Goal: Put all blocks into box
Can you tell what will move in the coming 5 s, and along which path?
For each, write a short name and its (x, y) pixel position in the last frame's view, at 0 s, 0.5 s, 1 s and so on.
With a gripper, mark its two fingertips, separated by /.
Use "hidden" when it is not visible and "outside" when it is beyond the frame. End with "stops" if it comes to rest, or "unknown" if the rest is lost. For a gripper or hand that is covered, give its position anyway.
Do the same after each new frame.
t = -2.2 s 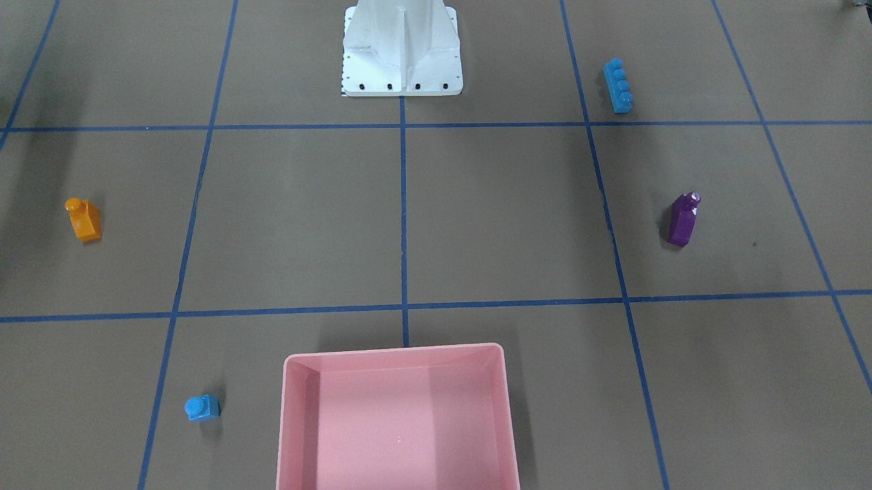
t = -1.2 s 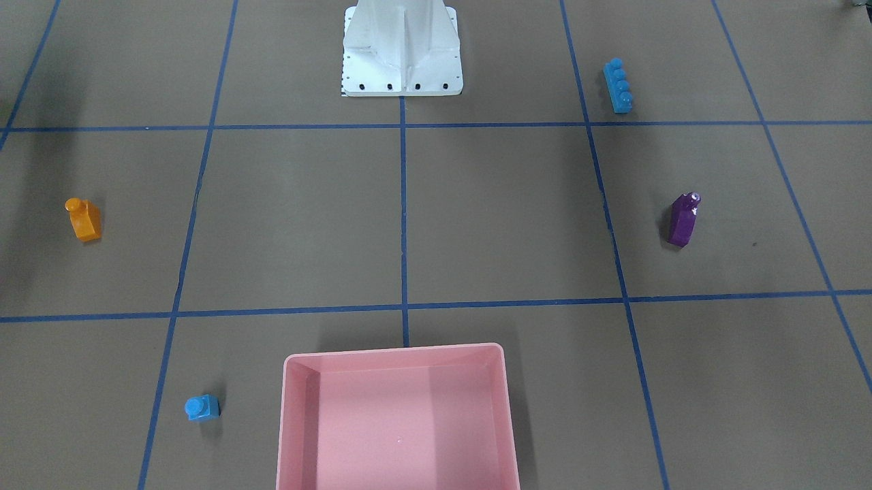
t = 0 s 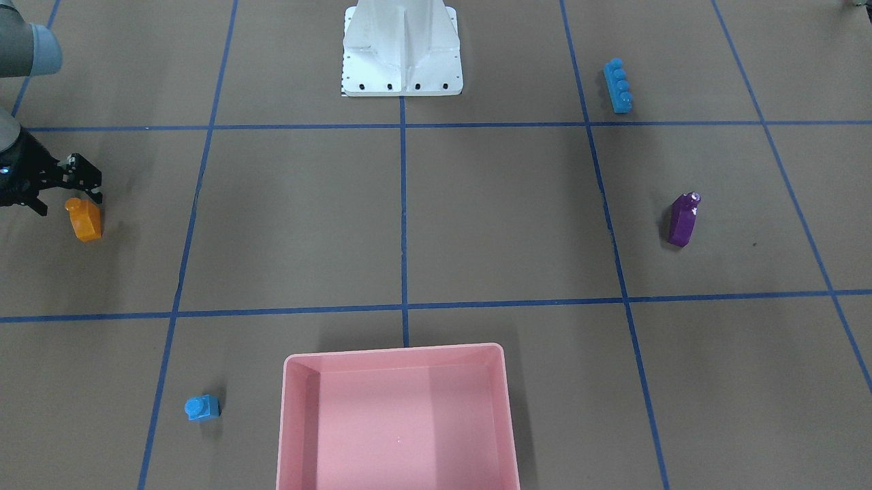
orange block: (84, 219) (84, 219) (88, 220) (102, 233) (146, 276) (196, 326) (258, 389) (314, 441) (330, 428) (346, 416) (352, 412)
robot's right gripper: (99, 202)/(48, 213) (100, 208)/(62, 217) (93, 211)/(74, 215) (101, 217)/(82, 223) (133, 256)/(110, 261) (215, 320)/(189, 324) (289, 400)/(262, 403) (325, 425)/(300, 427) (337, 416)/(313, 418) (355, 413)/(294, 418) (349, 409)/(280, 413)

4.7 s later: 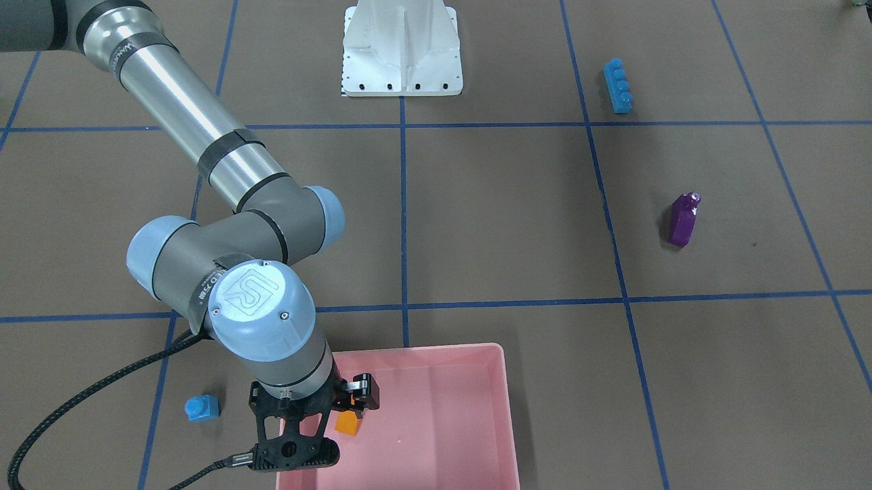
purple block: (683, 219) (683, 219) (683, 219) (683, 219) (683, 219) (682, 220) (680, 220) (639, 237) (584, 276) (536, 345) (488, 415)
robot's left gripper: outside outside/(856, 166) (781, 202)/(735, 181) (726, 212)/(681, 193) (712, 218)/(669, 200) (695, 217)/(671, 206) (681, 214)/(665, 208) (630, 228)/(612, 225) (573, 270)/(554, 268) (528, 334)/(506, 335) (488, 387)/(465, 392)
robot's right gripper: (356, 416)/(292, 420) (333, 398)/(263, 401) (232, 347)/(164, 353) (145, 269)/(82, 279) (125, 242)/(63, 251) stops

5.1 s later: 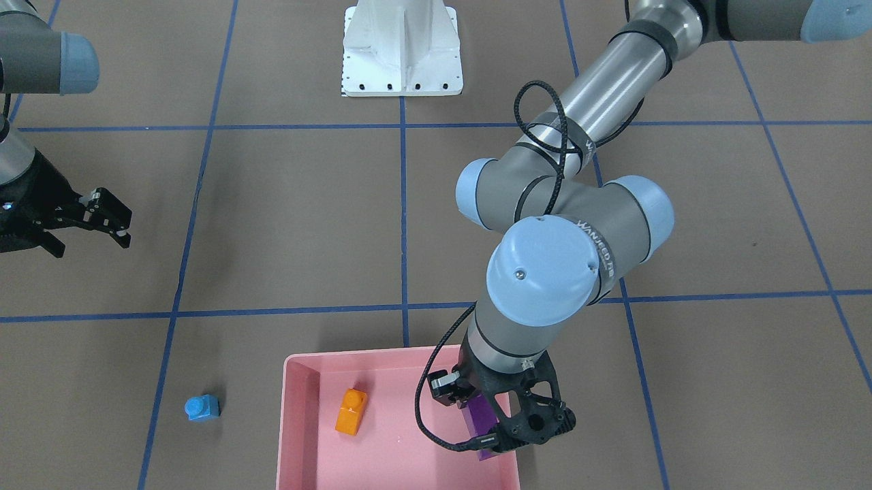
purple block: (481, 425) (470, 428) (459, 431) stops
small blue block: (202, 407) (202, 407) (202, 407) (202, 407) (202, 407) (202, 407) (202, 407) (213, 417) (224, 427) (235, 438) (308, 422)
robot's left gripper: (485, 392)/(462, 397) (470, 392)/(434, 402) (474, 367)/(413, 374) (555, 297)/(499, 293) (621, 242)/(568, 233) (622, 237)/(570, 228) (620, 238)/(568, 230) (620, 239)/(568, 231) (619, 238)/(567, 230) stops
robot's right gripper: (126, 244)/(65, 253) (128, 244)/(67, 253) (135, 256)/(74, 265) (172, 316)/(110, 325) (206, 382)/(145, 393) (231, 403)/(172, 414) (231, 406)/(177, 415) (218, 411)/(192, 415) (207, 422)/(184, 425) (249, 444)/(224, 444) (371, 429)/(345, 426)

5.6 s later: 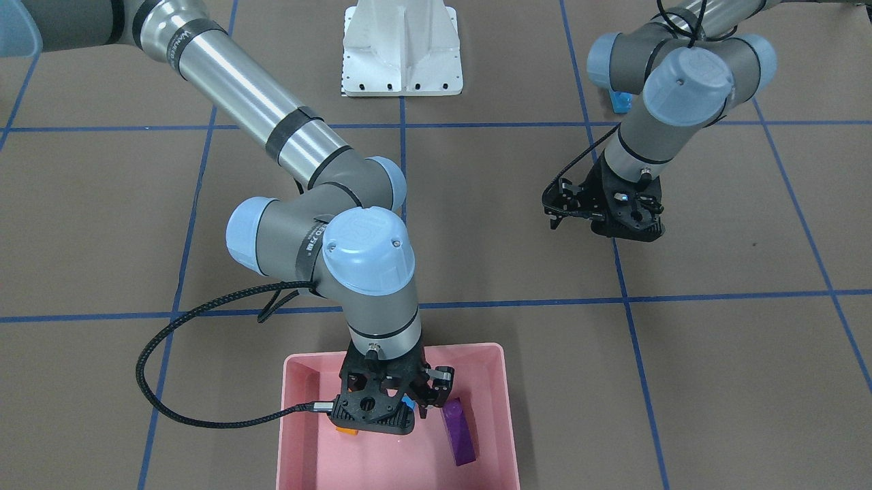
small blue block: (403, 400) (391, 408) (379, 416) stops
robot's left gripper: (606, 233)/(555, 225) (605, 230)/(555, 221) (629, 198)/(579, 189) (651, 148)/(603, 144) (641, 114)/(597, 115) (640, 92)/(597, 95) (641, 86)/(600, 86) (636, 91)/(598, 89) (626, 90)/(606, 89) (628, 92)/(609, 91) (617, 86)/(603, 85)
robot's right gripper: (417, 415)/(389, 411) (434, 411)/(373, 405) (426, 397)/(360, 391) (346, 318)/(279, 316) (228, 218)/(163, 222) (116, 142)/(49, 149) (77, 118)/(9, 126) (49, 112)/outside (42, 108)/outside stops

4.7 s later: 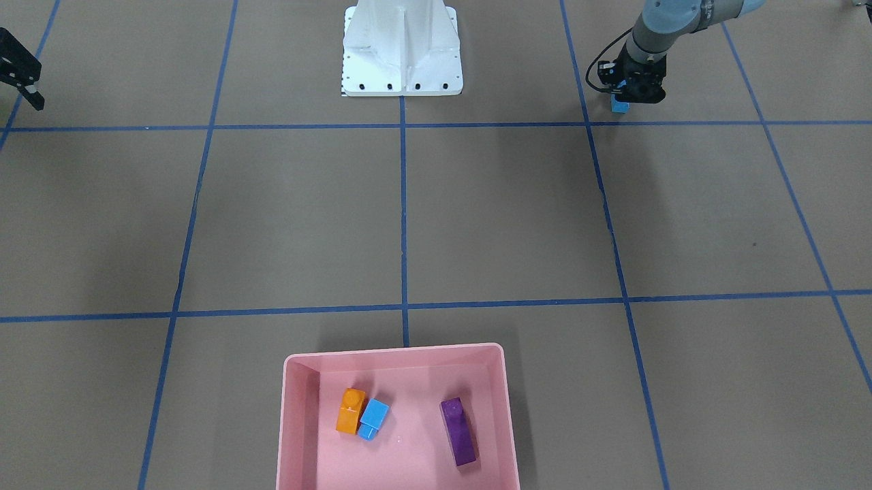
long blue block: (619, 86) (605, 100) (591, 114) (574, 130) (522, 189) (456, 290) (443, 363) (428, 416) (409, 441) (399, 453) (399, 453)
robot's left gripper: (625, 91)/(610, 91) (610, 83)/(595, 82) (593, 110)/(578, 107) (576, 139)/(558, 137) (517, 196)/(496, 197) (455, 308)/(432, 315) (453, 380)/(431, 392) (446, 360)/(394, 383) (499, 291)/(441, 300) (627, 208)/(574, 202) (701, 183)/(648, 172)
robot's right gripper: (41, 108)/outside (38, 109)/outside (18, 110)/outside outside outside outside outside outside outside outside outside

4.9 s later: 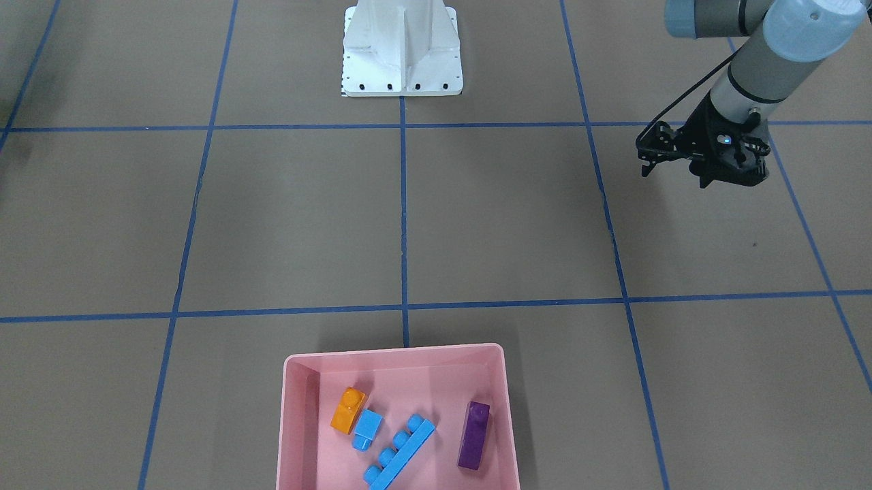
green block: hidden hidden hidden hidden hidden (1, 112) (9, 154) (18, 197) (57, 243) (131, 292) (183, 321)
robot's right gripper: outside outside outside outside outside outside (9, 122)/outside (22, 181)/(4, 184) (62, 240)/(40, 242) (165, 296)/(139, 296) (279, 371)/(252, 370)

